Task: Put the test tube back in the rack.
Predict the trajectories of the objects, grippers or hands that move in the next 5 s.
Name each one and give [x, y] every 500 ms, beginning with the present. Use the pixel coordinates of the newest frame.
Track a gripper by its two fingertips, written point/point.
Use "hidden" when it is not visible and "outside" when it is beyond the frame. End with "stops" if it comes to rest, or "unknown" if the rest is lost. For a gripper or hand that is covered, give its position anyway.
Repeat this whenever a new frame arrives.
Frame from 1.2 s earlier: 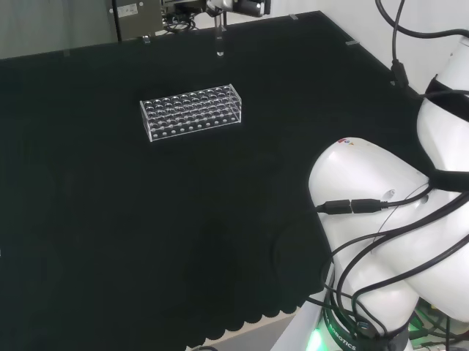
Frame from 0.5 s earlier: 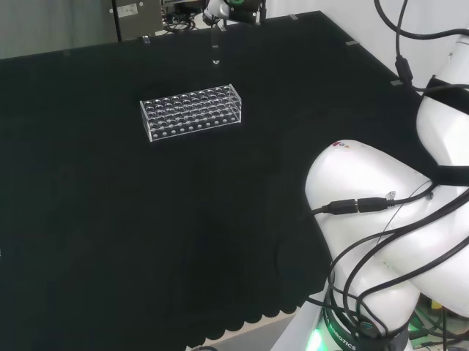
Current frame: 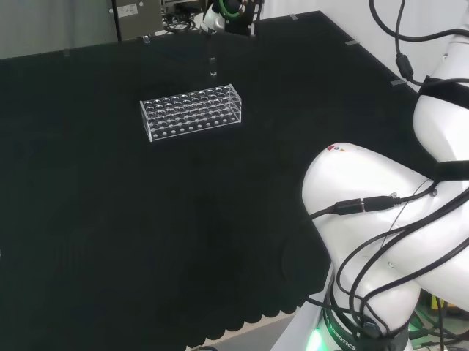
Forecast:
clear glass test tube: [212, 55] [215, 61] [216, 69] [220, 75] [221, 77] [220, 76] [219, 75] [223, 72] [222, 72] [220, 74] [221, 78]
robot gripper: [206, 34]/[214, 32] [209, 41]/[217, 39] [210, 50]/[218, 48] [214, 56]/[222, 54] [215, 58]/[223, 56] [214, 58]/[222, 56] [213, 57]/[222, 55] [218, 54]/[226, 52] [217, 54]/[225, 52] [215, 56]/[223, 54] [216, 61]/[224, 58]

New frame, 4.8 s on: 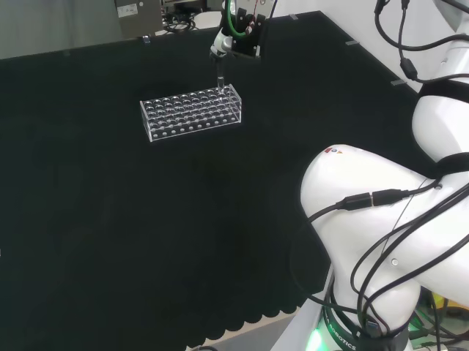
clear glass test tube: [220, 76] [222, 80] [220, 82] [219, 83] [221, 86] [223, 88] [223, 87] [222, 88] [221, 93] [221, 96] [221, 100]
robot gripper: [215, 59]/[223, 56] [217, 64]/[225, 61] [214, 64]/[223, 62] [213, 65]/[221, 63] [218, 68]/[226, 66] [221, 71]/[229, 69] [221, 70]/[229, 67] [216, 72]/[225, 70] [215, 76]/[224, 74] [216, 81]/[224, 79] [217, 85]/[225, 83]

